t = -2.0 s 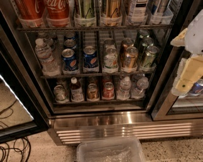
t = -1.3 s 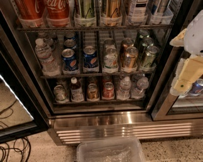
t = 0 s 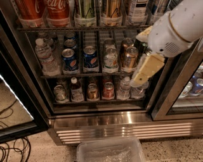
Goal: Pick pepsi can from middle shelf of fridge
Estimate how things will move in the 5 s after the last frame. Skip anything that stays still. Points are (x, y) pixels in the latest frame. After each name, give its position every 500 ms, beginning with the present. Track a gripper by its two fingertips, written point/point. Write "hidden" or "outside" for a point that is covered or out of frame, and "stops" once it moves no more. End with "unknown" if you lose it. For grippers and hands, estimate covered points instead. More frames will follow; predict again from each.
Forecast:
robot gripper with yellow fingers: (132, 85)/(136, 37) (119, 87)/(125, 40) (105, 90)/(114, 44) (91, 92)/(105, 48) (77, 96)/(99, 54) (75, 96)/(97, 54) (67, 96)/(92, 55) (67, 95)/(92, 55) (66, 93)/(97, 58) (64, 90)/(99, 60) (59, 87)/(96, 61)

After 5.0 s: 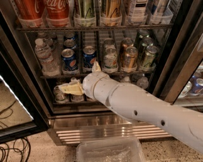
robot gripper with yellow fingers: (59, 87)/(96, 61) (59, 87)/(96, 62) (60, 85)/(96, 61) (63, 81)/(96, 61) (67, 78)/(97, 61) (69, 75)/(99, 60) (72, 73)/(101, 59) (74, 68)/(99, 57) (75, 66)/(100, 55) (76, 63)/(100, 53) (77, 61)/(100, 52)

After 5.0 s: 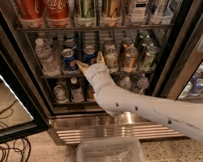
blue pepsi can: (90, 58) (90, 58) (90, 58) (90, 58) (89, 58) (88, 54) (87, 51) (85, 54) (82, 59) (79, 64) (75, 68)
robot gripper with yellow fingers: (77, 61)/(100, 52) (78, 60)/(100, 51) (79, 59)/(100, 51) (80, 58)/(99, 51) (80, 58)/(97, 51) (78, 53)/(96, 46) (76, 51)/(95, 43) (73, 54)/(93, 46) (70, 61)/(90, 52) (68, 66)/(87, 57) (63, 70)/(83, 60)

